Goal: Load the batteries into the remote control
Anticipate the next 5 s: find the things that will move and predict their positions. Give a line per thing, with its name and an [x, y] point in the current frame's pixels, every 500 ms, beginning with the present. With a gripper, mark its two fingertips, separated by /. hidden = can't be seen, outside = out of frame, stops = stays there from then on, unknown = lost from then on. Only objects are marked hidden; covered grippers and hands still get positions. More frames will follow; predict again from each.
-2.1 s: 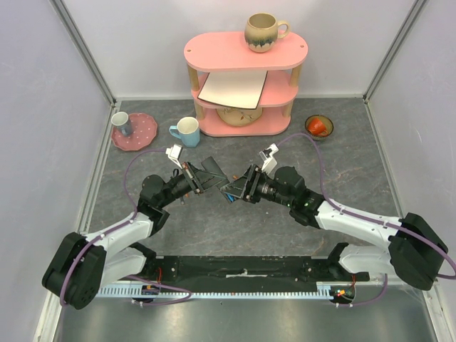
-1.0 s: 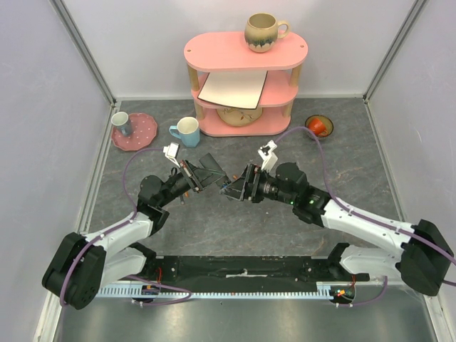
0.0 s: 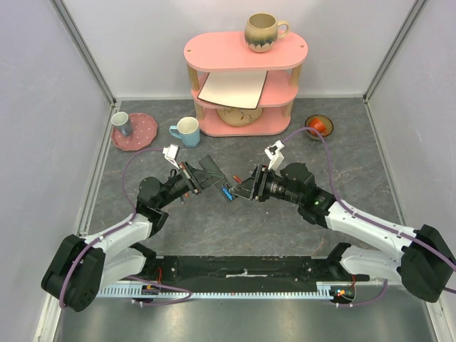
black remote control: [217, 178] [217, 179] [218, 179] [218, 179] [217, 179] [217, 178] [217, 178] [217, 179] [217, 180] [211, 192] [205, 205]
blue battery: [227, 193] [226, 194] [226, 194] [226, 194] [226, 194] [226, 194] [226, 194] [226, 194] [226, 196] [219, 207] [212, 220]
robot's left gripper: [224, 175]/[224, 174] [224, 175]/[224, 175] [224, 175]/[224, 175] [224, 175]/[224, 175] [224, 175]/[224, 175] [224, 174]/[224, 174] [224, 174]/[224, 174] [224, 174]/[224, 174] [224, 174]/[224, 174] [219, 180]/[219, 180] [210, 201]/[210, 201]
robot's right gripper: [230, 191]/[236, 191] [229, 191]/[235, 191] [228, 191]/[234, 192] [228, 192]/[235, 192] [227, 191]/[236, 191] [222, 195]/[227, 195] [225, 191]/[229, 190] [226, 192]/[229, 191] [225, 193]/[233, 192] [249, 164]/[263, 163] [259, 179]/[272, 177]

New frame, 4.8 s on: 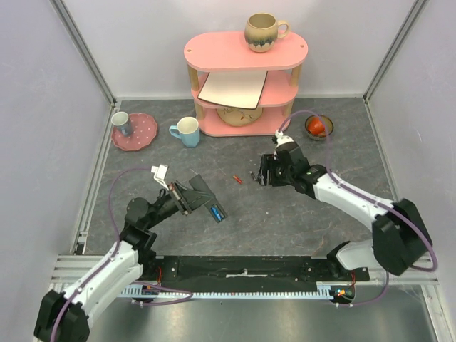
black remote control: [208, 199] [204, 208] stops
blue battery: [216, 213] [212, 223] stops
dark battery with silver end: [254, 176] [254, 176] [254, 176] [254, 176] hidden [268, 190] [267, 188] [262, 186] stops
robot's left gripper: [213, 194]/[214, 194] [209, 204]/[210, 204] stops
robot's right gripper: [258, 179]/[272, 178] [253, 169]/[265, 167] [251, 173]/[260, 171] [255, 172]/[256, 172] [263, 177]/[263, 177] [275, 189]/[275, 189] [270, 183]/[274, 190] [263, 177]/[275, 180] [259, 185]/[275, 177] [260, 189]/[273, 181] [260, 187]/[271, 181]

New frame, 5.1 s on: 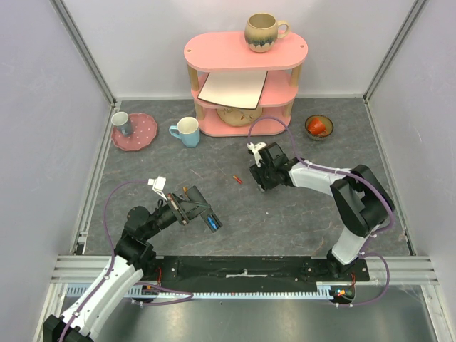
black remote control: [204, 209] [204, 209] [204, 209] [204, 209] [204, 209] [204, 209] [204, 209] [204, 209] [207, 207] [209, 199] [209, 199]
blue battery: [212, 223] [212, 223] [212, 223] [212, 223] [212, 223] [212, 223] [212, 223] [212, 223] [214, 221] [217, 213] [218, 212]
dark battery with silver end: [261, 187] [261, 185] [264, 177] [265, 179] [263, 179] [266, 183] hidden hidden [242, 185] [234, 204] hidden
robot's left gripper: [209, 204]/[209, 204] [209, 204]/[209, 204] [209, 204]/[209, 204] [209, 204]/[209, 204] [209, 204]/[209, 204] [209, 204]/[209, 204] [209, 204]/[209, 204] [209, 204]/[209, 204] [211, 204]/[211, 204] [214, 195]/[214, 195] [215, 194]/[215, 194]
robot's right gripper: [260, 187]/[270, 181] [260, 186]/[269, 181] [263, 178]/[272, 182] [267, 181]/[275, 187] [265, 181]/[278, 189] [267, 181]/[278, 179] [267, 186]/[273, 183] [269, 188]/[271, 187] [263, 185]/[263, 185] [237, 207]/[237, 207] [227, 215]/[227, 215]

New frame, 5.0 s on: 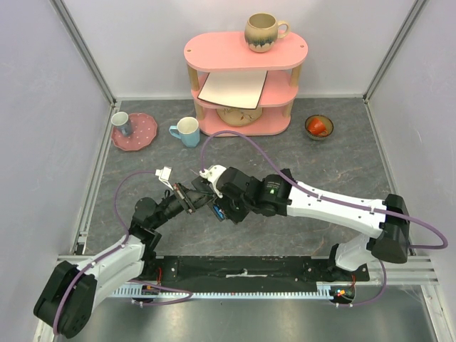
black remote control: [209, 199] [208, 198] [208, 198] [208, 198] [208, 198] [208, 198] [209, 199] [210, 199] [216, 197] [218, 195] [218, 194]
robot's left gripper: [215, 194]/[215, 194] [215, 193]/[215, 193] [215, 193]/[215, 193] [214, 192]/[214, 192] [214, 192]/[214, 192] [214, 193]/[214, 192] [215, 194]/[215, 193] [215, 194]/[215, 194] [223, 194]/[223, 193] [224, 189]/[224, 189] [224, 189]/[224, 189]
robot's right gripper: [227, 215]/[227, 215] [226, 212]/[226, 212] [225, 210]/[225, 210] [224, 208]/[224, 208] [223, 209]/[226, 206] [222, 209]/[228, 203] [222, 210]/[229, 203] [219, 203]/[228, 195] [238, 198]/[252, 185] [235, 212]/[245, 198] [231, 214]/[239, 202]

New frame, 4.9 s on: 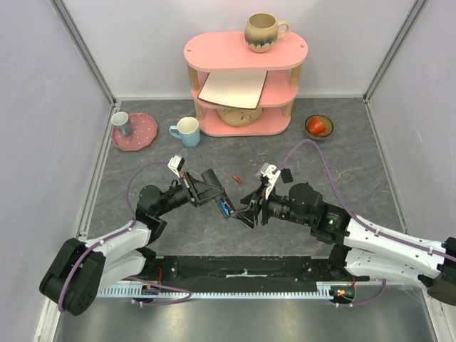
robot's right gripper: [232, 214]/[240, 201] [231, 212]/[238, 201] [230, 212]/[236, 202] [227, 211]/[231, 203] [224, 209]/[227, 203] [221, 204]/[223, 202] [221, 204]/[222, 203] [221, 206]/[223, 203] [222, 213]/[223, 211] [222, 215]/[223, 213] [240, 183]/[250, 178]

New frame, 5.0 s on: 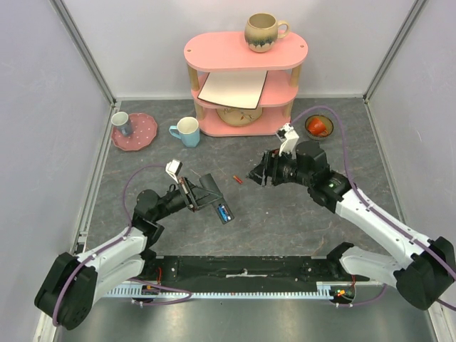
black remote control: [217, 199] [212, 207] [212, 208] [212, 209] [212, 209] [212, 209] [212, 209] [216, 203] [224, 193] [229, 188] [230, 188]
blue battery: [222, 214] [218, 222] [218, 224] [218, 224] [219, 224] [219, 224] [219, 224] [222, 218] [230, 207] hidden hidden
dark battery with silver end: [226, 214] [223, 222] [222, 223] [222, 224] [223, 224] [223, 223] [223, 223] [226, 217] [234, 206] hidden hidden
black battery cover: hidden hidden hidden [286, 175] [285, 176] [285, 176] [284, 177] [276, 181] [254, 191] [243, 201] [241, 203]
robot's left gripper: [222, 195]/[222, 194] [218, 203]/[218, 203] [217, 205]/[217, 204] [218, 205]/[218, 205] [218, 205]/[218, 205] [219, 205]/[219, 205] [218, 205]/[219, 205] [221, 201]/[221, 201] [229, 188]/[229, 188] [234, 181]/[234, 181] [234, 180]/[234, 180]
robot's right gripper: [247, 175]/[259, 171] [282, 183]/[299, 181] [280, 174]/[294, 172] [281, 173]/[289, 172] [280, 176]/[291, 175] [282, 179]/[291, 178] [281, 179]/[289, 178] [279, 187]/[287, 186] [253, 195]/[261, 190] [244, 205]/[252, 200] [239, 203]/[247, 197]

